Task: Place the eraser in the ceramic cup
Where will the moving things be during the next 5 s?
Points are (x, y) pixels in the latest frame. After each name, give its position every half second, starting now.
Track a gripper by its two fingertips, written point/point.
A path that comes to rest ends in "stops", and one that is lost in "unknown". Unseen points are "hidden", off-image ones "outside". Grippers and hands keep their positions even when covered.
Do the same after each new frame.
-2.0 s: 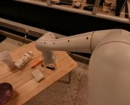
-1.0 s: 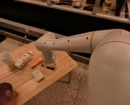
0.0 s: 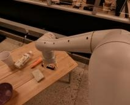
robot's right gripper: (45, 69)/(58, 68) (45, 69)/(58, 68) (45, 69)/(58, 68) (45, 69)/(58, 68) (48, 70)/(60, 68) (50, 71)/(59, 64) (51, 68)/(57, 59) (51, 70)/(57, 61) (53, 71)/(58, 63) (52, 72)/(56, 63) (50, 71)/(54, 63)

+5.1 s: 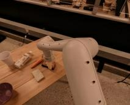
black rectangular eraser with orange label: (49, 66) (49, 65) (49, 63) (49, 63) (48, 60) (43, 54) (36, 50) (30, 49) (24, 50) (16, 50) (8, 48)
robot's right gripper: (50, 71)/(54, 62) (49, 70)/(53, 62) (50, 67)/(53, 63) (52, 64)/(52, 64) (53, 62)/(53, 61) (49, 56)/(50, 55) (39, 52)/(40, 51) (34, 53)/(34, 52) (29, 54)/(29, 53) (20, 54)/(21, 53) (12, 53)/(13, 52)

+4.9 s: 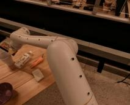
black rectangular eraser with orange label: (9, 48) (4, 48) (3, 48) (1, 48) (1, 47) (1, 49) (3, 49) (4, 48) (2, 49) (3, 48) (6, 50)
robot's right gripper: (13, 53)/(14, 52) (8, 51)/(9, 51) (7, 51)/(8, 50) (3, 51)/(3, 51) (3, 50)/(3, 49) (3, 52)/(4, 52) (7, 52)/(8, 51) (8, 51)/(8, 51) (4, 51)/(4, 51) (8, 52)/(8, 52) (9, 54)/(9, 54)

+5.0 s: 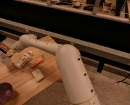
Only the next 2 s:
black rectangular eraser with orange label: (6, 50) (4, 50) (2, 51) (1, 51) (0, 52)
robot's right gripper: (9, 54)/(9, 54) (5, 53)/(6, 53) (3, 53)/(4, 53) (1, 53)/(2, 52) (1, 54)/(1, 53)

